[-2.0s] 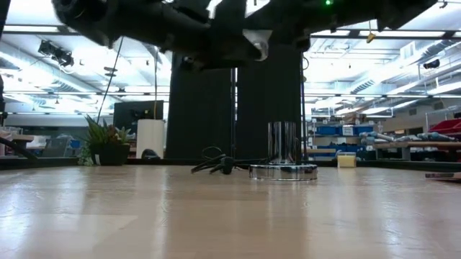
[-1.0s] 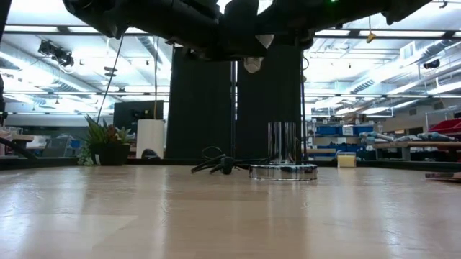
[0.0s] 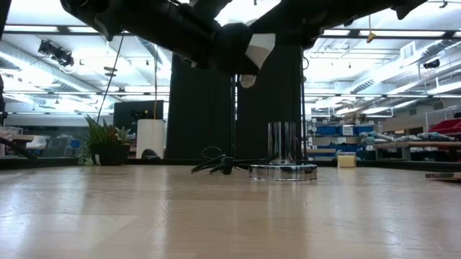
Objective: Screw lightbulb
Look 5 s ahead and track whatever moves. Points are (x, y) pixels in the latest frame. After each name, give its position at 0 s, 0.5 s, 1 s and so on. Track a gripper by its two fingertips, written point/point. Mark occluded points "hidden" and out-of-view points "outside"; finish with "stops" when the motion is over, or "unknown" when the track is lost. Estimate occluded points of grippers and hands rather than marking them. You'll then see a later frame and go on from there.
white lightbulb: (255, 53) (254, 52) (255, 53) (255, 54) (256, 55) (258, 53) (257, 45) (255, 41) (261, 40) (284, 50) (302, 54)
robot's left gripper: (246, 69)/(256, 72) (245, 71)/(254, 74) (243, 73)/(252, 77) (245, 71)/(254, 74) (240, 69)/(250, 74) (241, 61)/(248, 69) (242, 47)/(247, 59) (239, 43)/(245, 54) (231, 41)/(239, 50) (223, 48)/(233, 55) (245, 108)/(259, 109)
robot's right gripper: (251, 32)/(256, 43) (265, 56)/(267, 61) (257, 42)/(265, 54) (241, 43)/(251, 52) (246, 59)/(258, 68) (240, 51)/(251, 68) (235, 45)/(247, 62) (235, 43)/(243, 56) (243, 43)/(249, 54) (265, 55)/(267, 66) (291, 60)/(283, 71)

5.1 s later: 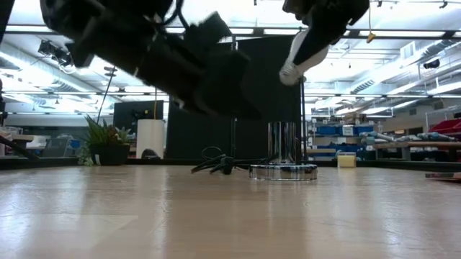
white lightbulb: (305, 55) (305, 73) (279, 73) (281, 90) (280, 98) (281, 100) (294, 99) (292, 99) (292, 89) (298, 65) (294, 64)
robot's left gripper: (246, 117)/(261, 119) (249, 119)/(266, 118) (251, 129)/(270, 127) (260, 141)/(280, 141) (274, 137)/(295, 136) (279, 138)/(293, 137) (275, 138)/(291, 136) (274, 138)/(290, 137) (275, 138)/(291, 138) (268, 114)/(289, 118) (263, 96)/(284, 101)
robot's right gripper: (296, 62)/(286, 73) (297, 82)/(283, 89) (272, 82)/(258, 90) (273, 105)/(258, 109) (267, 112)/(256, 116) (284, 120)/(264, 120) (288, 113)/(271, 114) (284, 116)/(269, 116) (283, 99)/(267, 100) (296, 75)/(277, 81) (281, 67)/(271, 78)

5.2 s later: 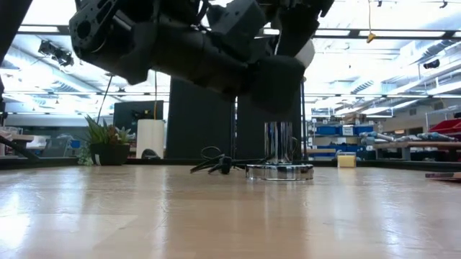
white lightbulb: (292, 63) (282, 64) (279, 63) (275, 61) (272, 60) (274, 60) (276, 61) (281, 60) (288, 57) (295, 53) (296, 59)
robot's left gripper: (266, 87)/(287, 93) (261, 86)/(281, 92) (255, 88)/(266, 92) (255, 88)/(265, 91) (251, 87)/(261, 90) (252, 87)/(262, 90) (254, 87)/(263, 91) (254, 87)/(267, 92) (253, 79)/(268, 83) (261, 116)/(278, 116) (262, 132)/(282, 132)
robot's right gripper: (276, 70)/(270, 83) (263, 69)/(262, 85) (256, 65)/(258, 83) (255, 57)/(258, 76) (257, 55)/(264, 74) (250, 58)/(258, 77) (255, 60)/(261, 79) (260, 64)/(263, 81) (265, 55)/(264, 71) (296, 57)/(284, 71) (297, 74)/(278, 84)

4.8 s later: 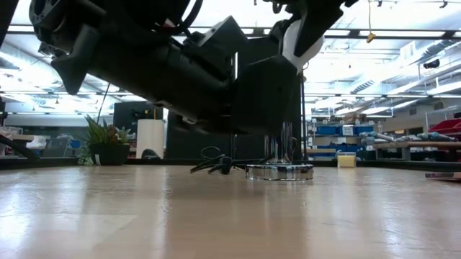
white lightbulb: (300, 51) (291, 70) (285, 81) (284, 84) (285, 84) (285, 88) (284, 95) (283, 98) (282, 100) (280, 100) (278, 100)
robot's left gripper: (261, 129)/(281, 129) (255, 137)/(275, 138) (251, 145)/(268, 144) (266, 142)/(282, 140) (273, 149)/(296, 147) (279, 142)/(295, 141) (280, 142)/(294, 142) (278, 142)/(293, 141) (275, 143)/(290, 140) stops
robot's right gripper: (295, 57)/(279, 69) (294, 79)/(272, 88) (285, 90)/(263, 97) (290, 91)/(267, 100) (291, 89)/(268, 99) (292, 102)/(269, 110) (290, 118)/(267, 123) (283, 119)/(266, 125) (268, 121)/(270, 126) (257, 122)/(274, 126) (251, 116)/(271, 122)

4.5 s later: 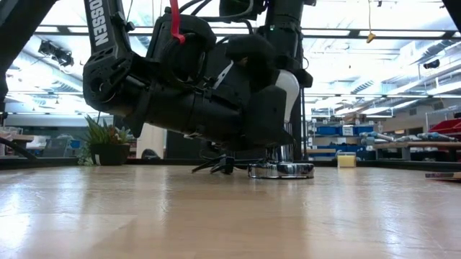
robot's right gripper: (257, 122)/(274, 126) (251, 116)/(271, 122) (250, 100)/(269, 110) (251, 69)/(260, 82) (302, 63)/(271, 70) (297, 93)/(258, 92) (290, 109)/(249, 106) (285, 107)/(256, 107) (279, 106)/(258, 108) (274, 118)/(270, 122) (263, 117)/(276, 124)

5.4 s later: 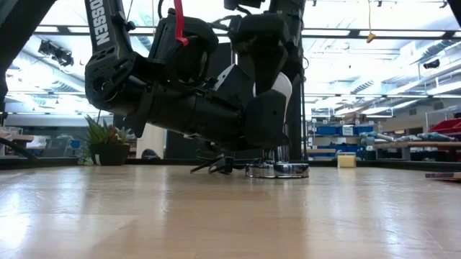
white lightbulb: (274, 100) (288, 108) (331, 144) (404, 158) (413, 158) (415, 158) (398, 139) (377, 116) (355, 93) (305, 34) hidden
robot's left gripper: (271, 147)/(286, 146) (271, 148)/(286, 146) (271, 150)/(286, 148) (263, 151)/(287, 155) (267, 101)/(294, 103) (293, 81)/(321, 83) (284, 78)/(313, 83) (284, 80)/(307, 84) (316, 43)/(339, 33) (253, 67)/(268, 57) (257, 39)/(276, 32)
robot's right gripper: (260, 99)/(271, 108) (270, 92)/(276, 101) (300, 87)/(300, 91) (359, 108)/(363, 107) (408, 118)/(403, 117) (414, 139)/(392, 137) (413, 170)/(391, 165) (398, 168)/(391, 167) (329, 90)/(327, 94) (289, 6)/(289, 14) outside

